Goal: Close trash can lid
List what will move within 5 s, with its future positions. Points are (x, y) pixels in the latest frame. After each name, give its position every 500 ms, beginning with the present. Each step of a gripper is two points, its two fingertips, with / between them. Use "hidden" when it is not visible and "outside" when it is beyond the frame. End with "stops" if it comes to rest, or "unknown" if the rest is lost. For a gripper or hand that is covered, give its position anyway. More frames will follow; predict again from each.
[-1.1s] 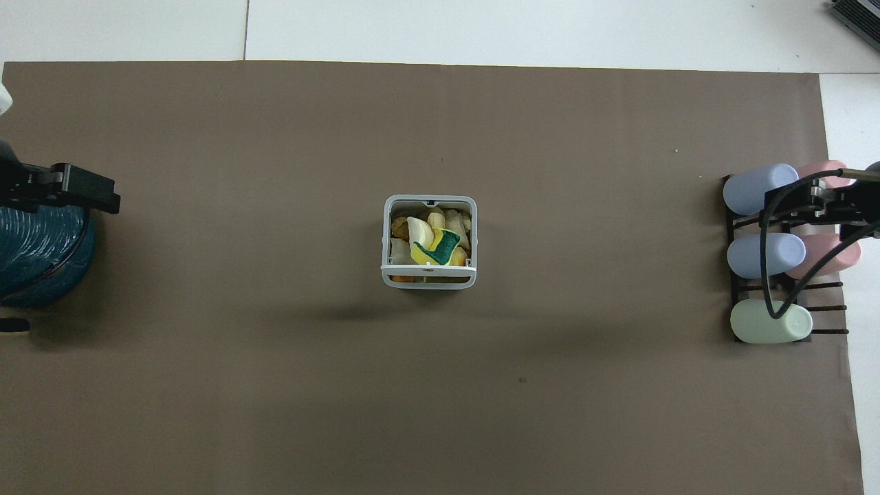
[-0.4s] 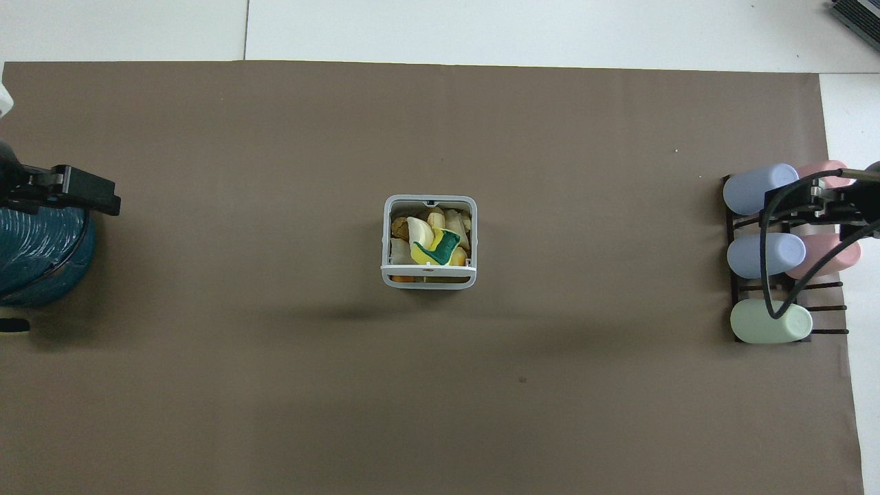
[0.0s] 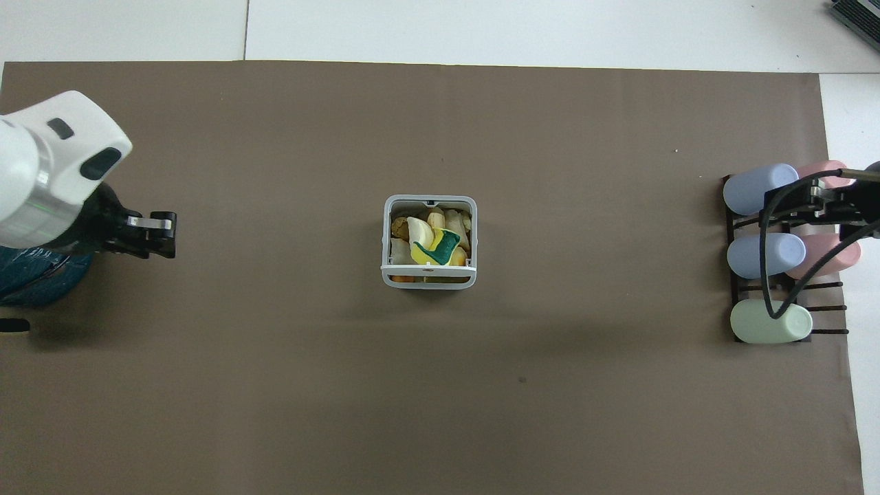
white trash can lid: (429, 271) (429, 271) (429, 271) (429, 270) (430, 268) (430, 264) (430, 255) (430, 247) stops
robot's left gripper: (171, 246)/(141, 247) (272, 282)/(271, 282) (350, 293)/(349, 294) (384, 281)/(384, 281) (395, 257)/(394, 257) (413, 259)/(413, 259) (420, 248)/(419, 249) (410, 231)/(409, 232) (413, 224)/(413, 225) (420, 217)/(419, 217) (425, 210)/(425, 210)

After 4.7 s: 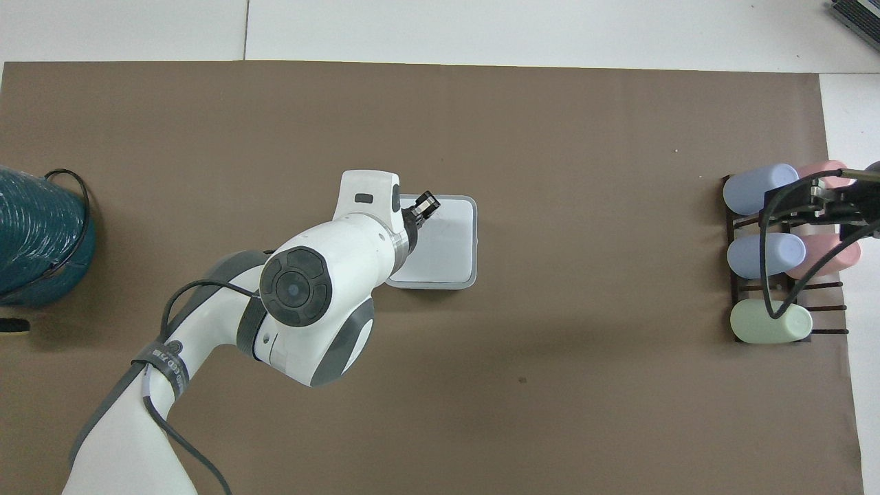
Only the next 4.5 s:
robot's left gripper: (422, 212)/(422, 213) (426, 209)/(425, 209) (427, 206)/(427, 207) (427, 207)/(426, 208) (398, 223)/(398, 223) (277, 212)/(276, 213) (154, 224)/(147, 226) (116, 241)/(52, 250) (120, 235)/(41, 241) (118, 230)/(40, 236)

